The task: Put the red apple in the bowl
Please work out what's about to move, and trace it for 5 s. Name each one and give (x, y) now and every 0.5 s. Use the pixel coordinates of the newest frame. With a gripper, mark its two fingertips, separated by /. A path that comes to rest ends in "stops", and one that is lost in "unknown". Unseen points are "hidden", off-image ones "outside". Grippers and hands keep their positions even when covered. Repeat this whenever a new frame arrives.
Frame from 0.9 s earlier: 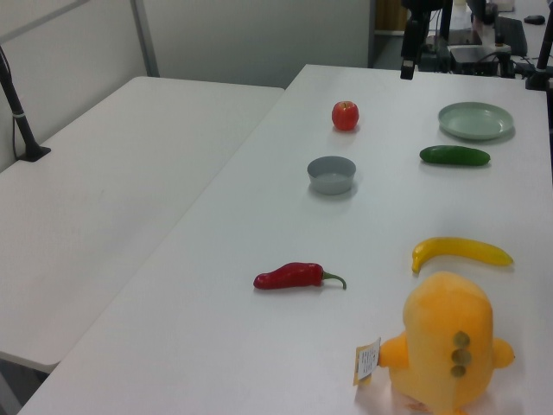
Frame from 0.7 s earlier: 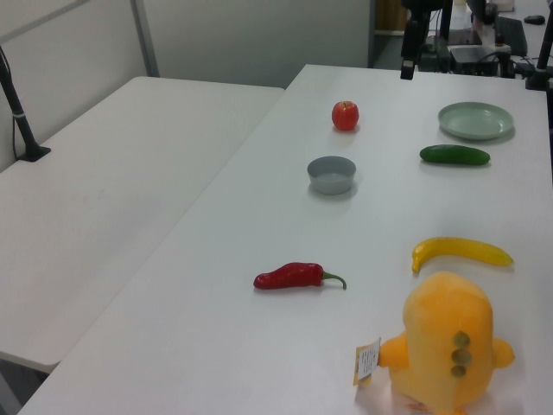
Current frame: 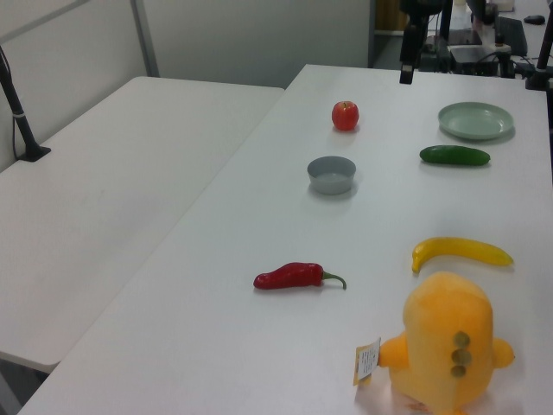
red apple: (345, 116) (345, 116) (345, 116) (345, 116) (345, 116) (345, 116) (345, 116) (345, 116) (344, 115) (343, 102) (347, 77)
gripper: (412, 70)/(406, 85) (394, 92)/(388, 108) (372, 92)/(363, 107) (379, 52)/(371, 67) (368, 48)/(359, 65) (359, 75)/(350, 93) (353, 93)/(345, 113) (350, 103)/(343, 124) (350, 109)/(345, 127) (349, 103)/(344, 121) (351, 72)/(346, 90)

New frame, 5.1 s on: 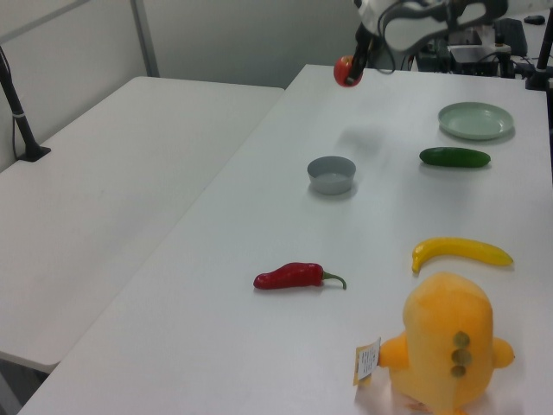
red apple: (348, 71) (366, 61) (368, 84) (357, 120) (341, 148) (330, 158) (330, 164) (334, 169) stops
gripper: (353, 65)/(348, 83) (373, 56)/(367, 71) (374, 81)/(368, 96) (363, 116)/(358, 132) (347, 143)/(342, 160) (334, 154)/(329, 171) (335, 155)/(330, 175) (335, 149)/(329, 172) (354, 106)/(343, 126) (404, 55)/(388, 68) (432, 56)/(413, 69)

